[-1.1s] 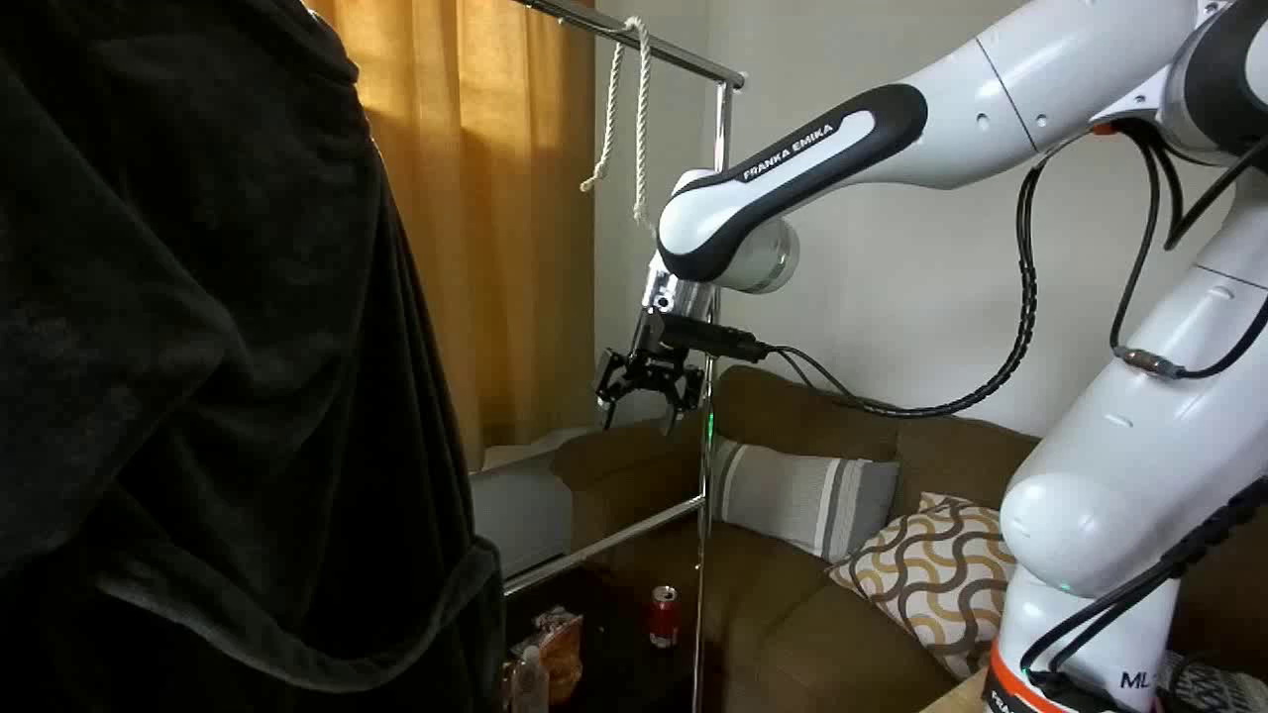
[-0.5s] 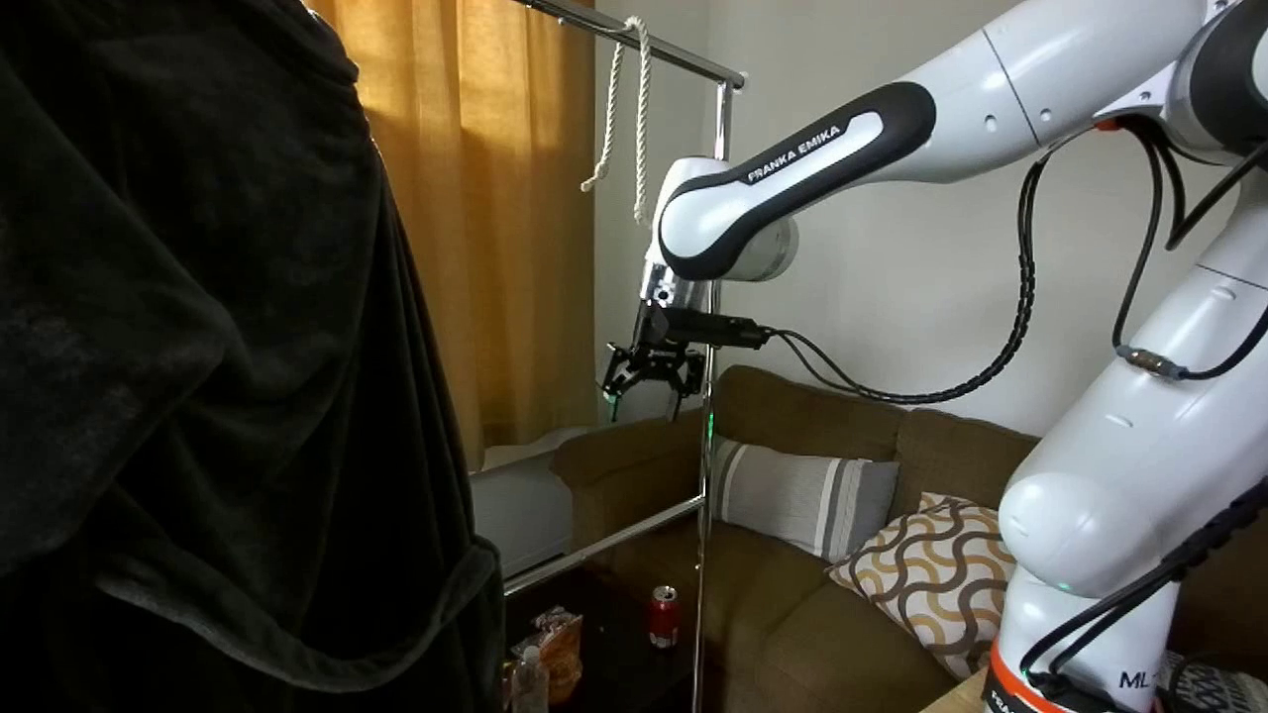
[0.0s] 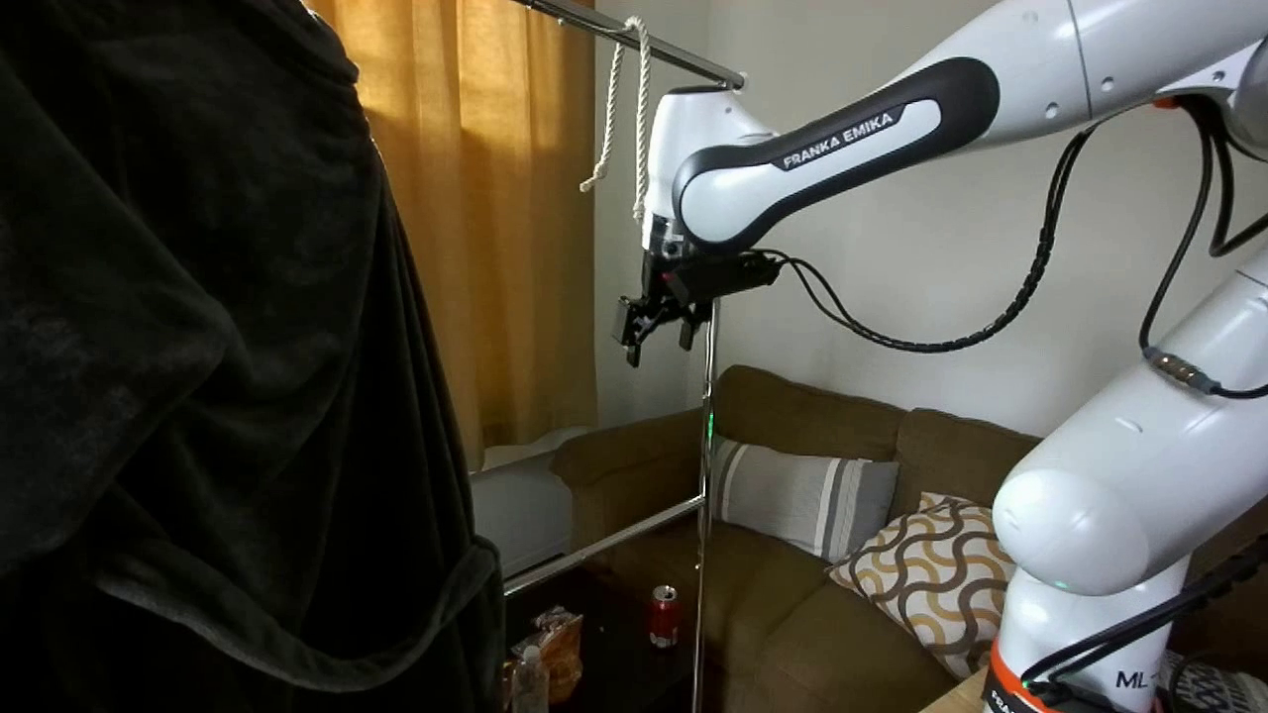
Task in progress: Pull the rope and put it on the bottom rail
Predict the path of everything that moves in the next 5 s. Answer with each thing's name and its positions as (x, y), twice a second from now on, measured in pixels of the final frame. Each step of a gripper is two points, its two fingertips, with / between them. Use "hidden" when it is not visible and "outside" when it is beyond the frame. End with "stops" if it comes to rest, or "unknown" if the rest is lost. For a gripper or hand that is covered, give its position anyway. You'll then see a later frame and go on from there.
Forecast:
white rope: (622, 119) (622, 119) (622, 119) (622, 119) (621, 120) (620, 122) (624, 124) (641, 145) (648, 222) (640, 339) (636, 445)
gripper: (683, 348)/(635, 364) (664, 275)/(622, 298) (659, 258)/(618, 282) (649, 237)/(606, 257) (637, 213)/(595, 226) (624, 205)/(606, 209) (619, 220)/(614, 221) (639, 269)/(635, 270) (677, 329)/(673, 331) (689, 358)/(685, 359) (689, 369)/(686, 371)

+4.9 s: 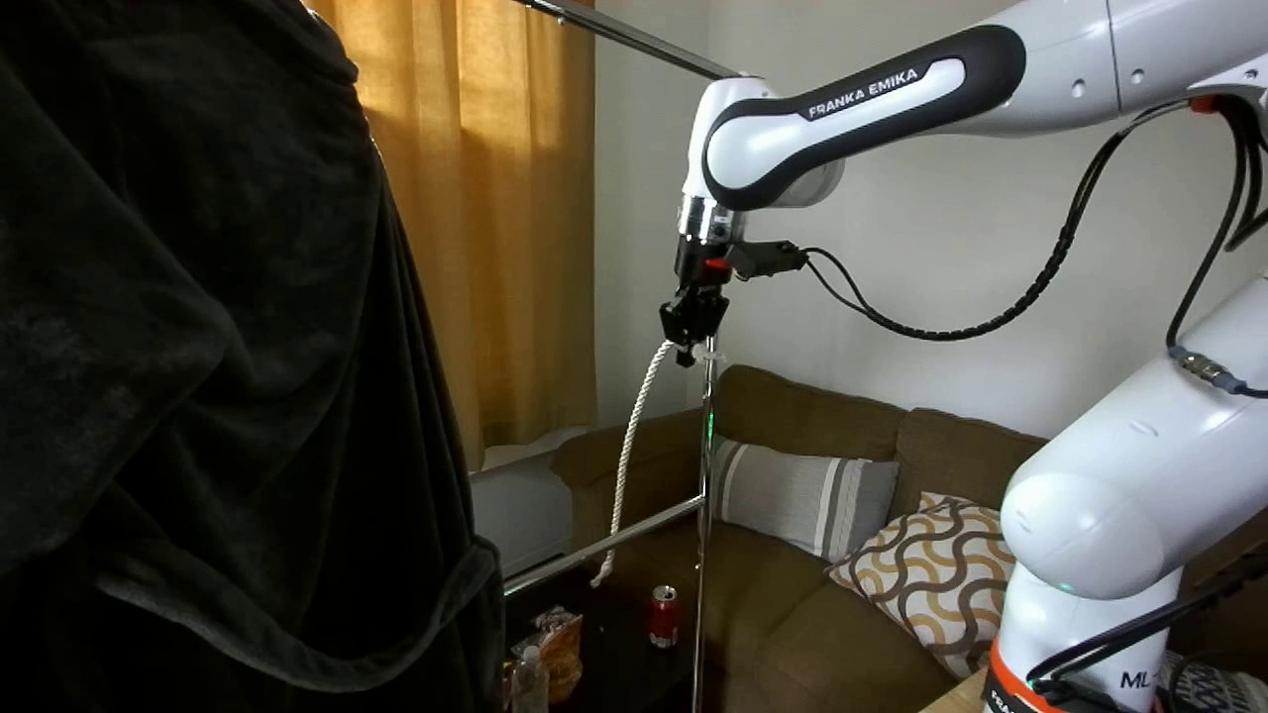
white rope: (634, 440) (649, 476) (673, 501) (683, 511) (678, 533) (682, 549) (679, 567) (685, 573) (679, 576) (660, 576) (643, 575)
gripper: (687, 365)/(684, 367) (707, 421)/(704, 423) (772, 494)/(769, 496) (770, 499)/(767, 501) (790, 555)/(787, 557) (791, 591)/(789, 594) (771, 630)/(768, 632) (772, 666)/(770, 669) (769, 673)/(767, 676) (769, 662)/(755, 677) (762, 643)/(735, 671)

